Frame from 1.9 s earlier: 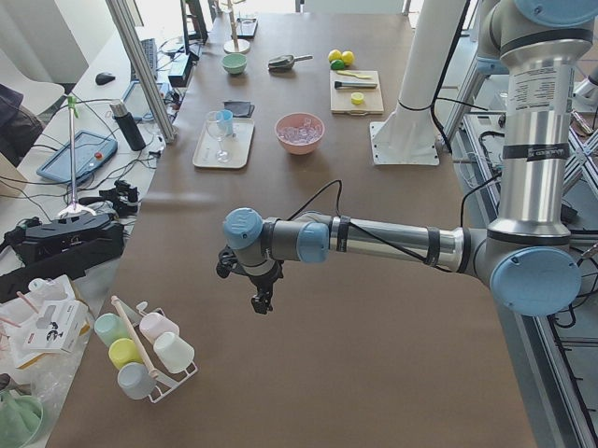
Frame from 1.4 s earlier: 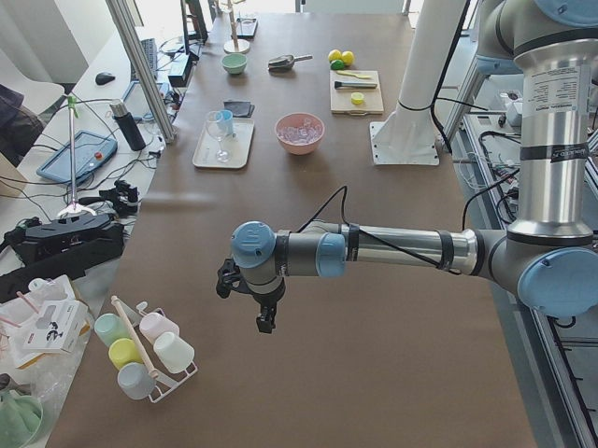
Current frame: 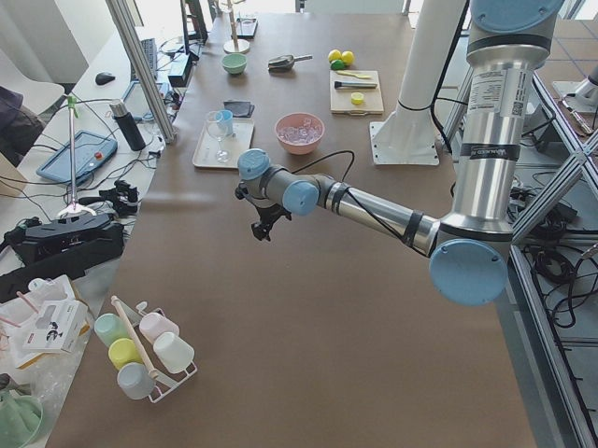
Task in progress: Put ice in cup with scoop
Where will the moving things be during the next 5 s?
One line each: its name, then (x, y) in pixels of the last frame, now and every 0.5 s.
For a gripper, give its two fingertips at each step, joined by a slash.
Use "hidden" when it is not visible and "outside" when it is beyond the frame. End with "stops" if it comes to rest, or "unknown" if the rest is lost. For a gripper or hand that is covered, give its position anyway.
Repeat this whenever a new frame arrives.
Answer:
metal scoop: (285, 63) (285, 63) (285, 63) (285, 63) (285, 63) (285, 63) (285, 62) (285, 61) (287, 58) (288, 52) (287, 46)
robot's left gripper: (269, 239)/(288, 221) (276, 214)/(298, 201) (279, 197)/(302, 189) (285, 183)/(308, 181) (288, 170)/(310, 171) (291, 167)/(313, 168) (288, 164)/(310, 165) (284, 163)/(305, 164) (281, 160)/(302, 161) stops
robot's right gripper: (301, 5)/outside (299, 16)/(303, 9) (301, 32)/(304, 24) (302, 45)/(303, 36) (302, 54)/(303, 45) (302, 58)/(302, 51) (302, 59)/(302, 55) (303, 60)/(303, 58) (306, 57)/(306, 55) (310, 45)/(309, 43) (307, 37)/(304, 35)

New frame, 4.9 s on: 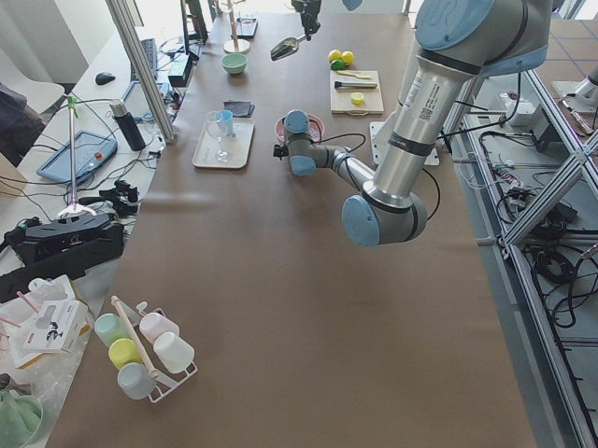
metal scoop: (287, 47) (285, 43) (287, 50) (291, 63) (294, 75) (297, 85) (300, 94) (299, 99) (298, 104) (298, 107) (299, 109)
robot's right gripper: (308, 39)/(306, 37) (306, 28)/(302, 26) (306, 24)/(302, 22) (308, 37)/(304, 35) (304, 53)/(299, 51) (307, 63)/(302, 62) (306, 61)/(301, 60) (303, 64)/(298, 64) (303, 72)/(298, 71) (302, 78)/(297, 77) (303, 82)/(298, 82)

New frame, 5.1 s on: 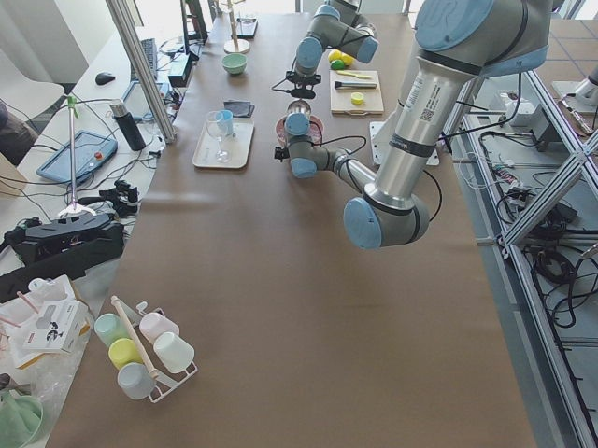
robot's right gripper: (303, 82)/(298, 82) (304, 82)/(299, 81) (303, 87)/(298, 86) (302, 89)/(298, 88) (301, 94)/(297, 92) (305, 96)/(300, 95) (305, 97)/(301, 96) (303, 97)/(298, 96) (302, 100)/(298, 99) stops

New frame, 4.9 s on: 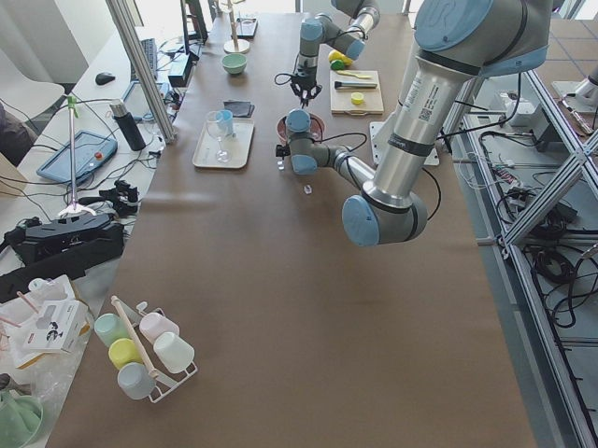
metal scoop: (299, 119) (294, 116) (289, 112) (279, 101) (265, 84) (254, 82) (245, 86) (236, 91) stops
robot's left gripper: (283, 158)/(304, 157) (283, 158)/(304, 157) (283, 157)/(304, 156) (284, 158)/(305, 157) (285, 161)/(306, 159) (287, 159)/(308, 157) (286, 161)/(308, 156) (279, 174)/(301, 165) (271, 196)/(293, 181) (251, 244)/(266, 217) (242, 270)/(255, 239)
robot's right gripper: (305, 103)/(300, 102) (303, 103)/(299, 103) (300, 99)/(296, 98) (294, 87)/(290, 86) (282, 68)/(278, 66) (274, 65)/(270, 63) (261, 70)/(258, 68) (257, 76)/(254, 74) stops

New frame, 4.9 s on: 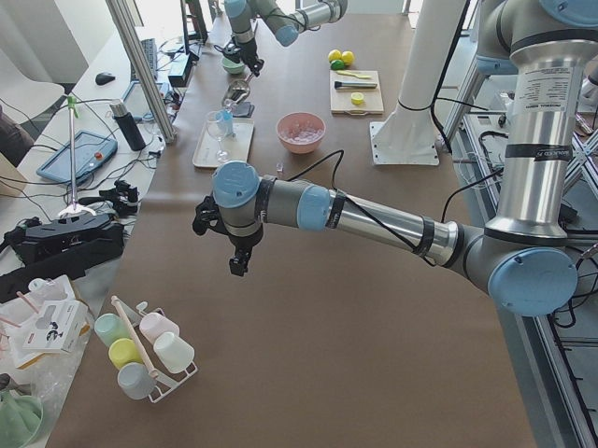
metal scoop: (237, 91) (238, 91) (239, 90) (245, 71) (252, 53) (264, 43) (274, 39) (282, 41) (285, 43) (286, 45) (287, 48)
robot's left gripper: (245, 267)/(257, 237) (236, 272)/(249, 241) (249, 276)/(258, 243) (248, 278)/(256, 246) (253, 316)/(259, 282) (254, 319)/(260, 286) (254, 313)/(260, 281) stops
robot's right gripper: (256, 72)/(253, 70) (255, 71)/(251, 69) (255, 67)/(252, 65) (256, 64)/(252, 62) (270, 42)/(268, 40) (290, 34)/(290, 31) (300, 35)/(300, 33) (302, 38)/(302, 36) stops

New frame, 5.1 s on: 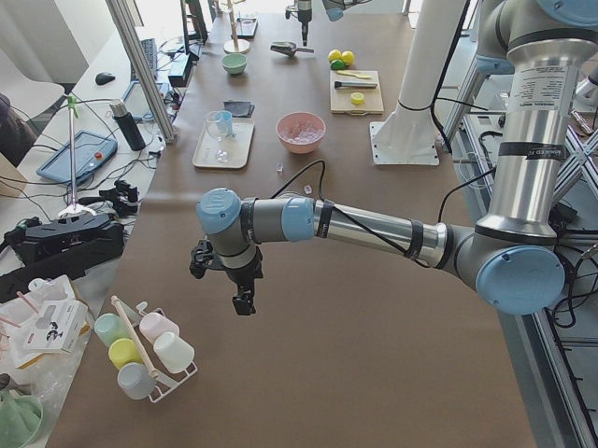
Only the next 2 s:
robot's right gripper: (303, 43)/(303, 40) (303, 43)/(303, 36) (301, 27)/(301, 20) (303, 0)/outside outside

